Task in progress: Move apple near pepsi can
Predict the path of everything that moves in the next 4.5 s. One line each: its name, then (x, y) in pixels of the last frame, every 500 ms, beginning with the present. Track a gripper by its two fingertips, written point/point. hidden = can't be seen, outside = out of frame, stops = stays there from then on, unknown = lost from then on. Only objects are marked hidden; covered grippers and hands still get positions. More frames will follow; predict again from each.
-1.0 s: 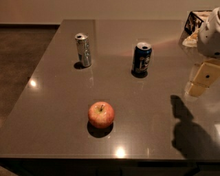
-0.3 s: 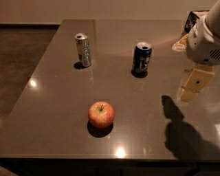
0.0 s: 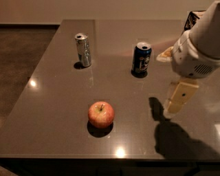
red apple: (101, 115) (101, 115) (101, 115) (101, 115) (101, 115) (108, 107) (123, 90) (138, 78) (149, 73) (153, 71)
robot gripper with beige fingers: (167, 115)/(158, 58) (147, 133)/(135, 76) (126, 144)/(115, 87) (111, 141)/(105, 91) (102, 133)/(98, 99) (107, 121)/(106, 92) (121, 104)/(123, 78) (136, 91)/(139, 68) (146, 85)/(151, 65) (150, 82)/(155, 64)

